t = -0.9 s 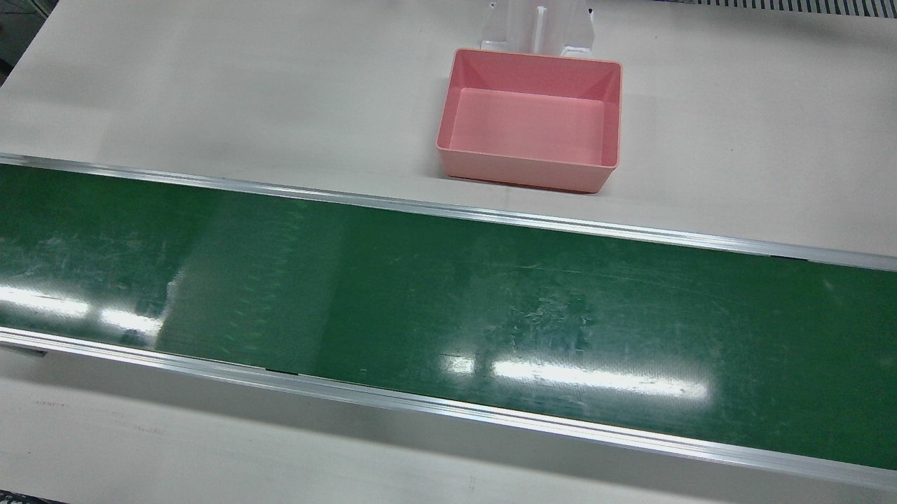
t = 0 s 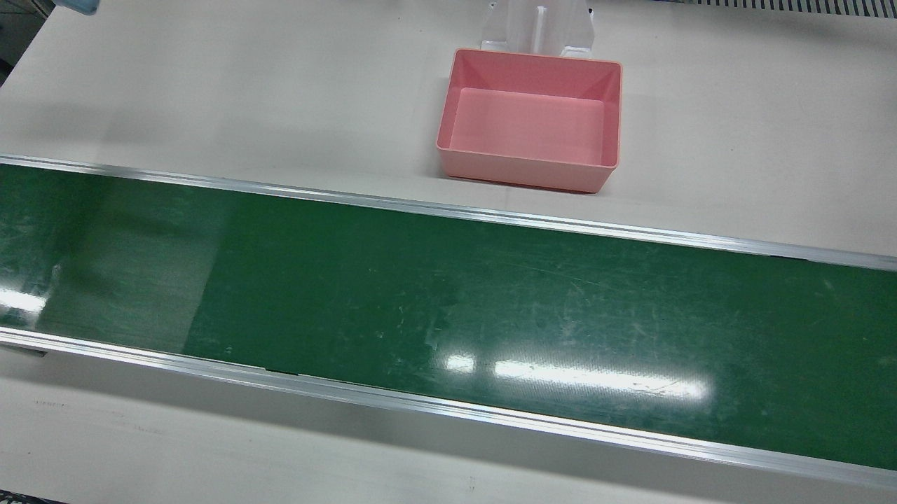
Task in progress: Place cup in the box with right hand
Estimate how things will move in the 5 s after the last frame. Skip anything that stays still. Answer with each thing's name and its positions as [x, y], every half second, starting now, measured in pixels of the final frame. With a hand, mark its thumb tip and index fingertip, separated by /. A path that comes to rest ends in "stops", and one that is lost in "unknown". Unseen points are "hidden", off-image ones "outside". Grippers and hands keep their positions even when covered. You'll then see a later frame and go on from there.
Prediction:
blue plastic cup: hidden [887, 340] [831, 331] [743, 318] [650, 305] [558, 292] [469, 280] [385, 269] [302, 258] [250, 247] [238, 220]
robot hand: outside [142, 186]/[84, 279] [177, 185]/[119, 281] [222, 185]/[163, 285] [244, 190]/[187, 292] [266, 196]/[211, 298] [281, 201]/[228, 303] [287, 205]/[235, 305] [293, 210]/[242, 306] [289, 211]/[238, 301] [295, 197]/[248, 276]

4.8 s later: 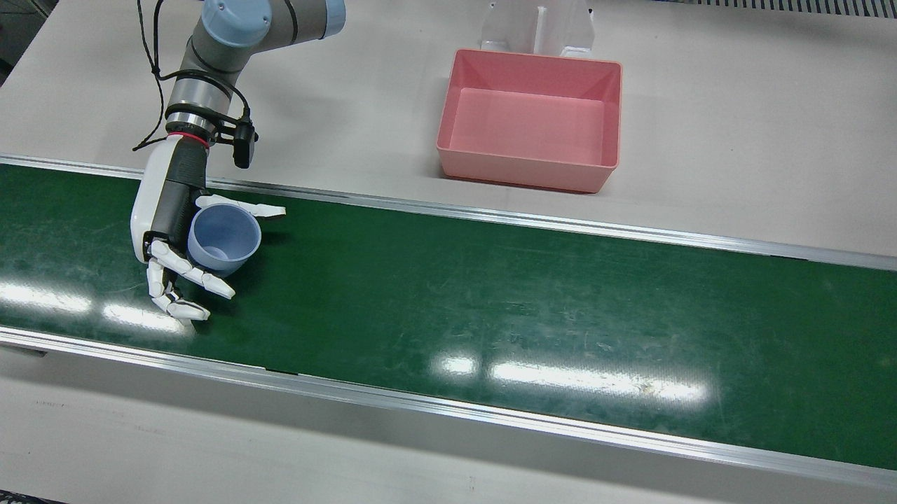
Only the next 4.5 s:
blue plastic cup: [224, 239] [264, 183] [304, 127] [381, 96] [469, 73] [508, 80] [499, 118] [497, 131] stops
robot hand: [285, 211]/[233, 295] [317, 168]/[279, 237] [349, 125]/[326, 180] [408, 89]/[407, 140] [474, 55]/[499, 106] [512, 34]/[542, 94] [520, 26]/[536, 103] [480, 10]/[484, 88] [324, 29]/[300, 114] [171, 66]/[115, 172]

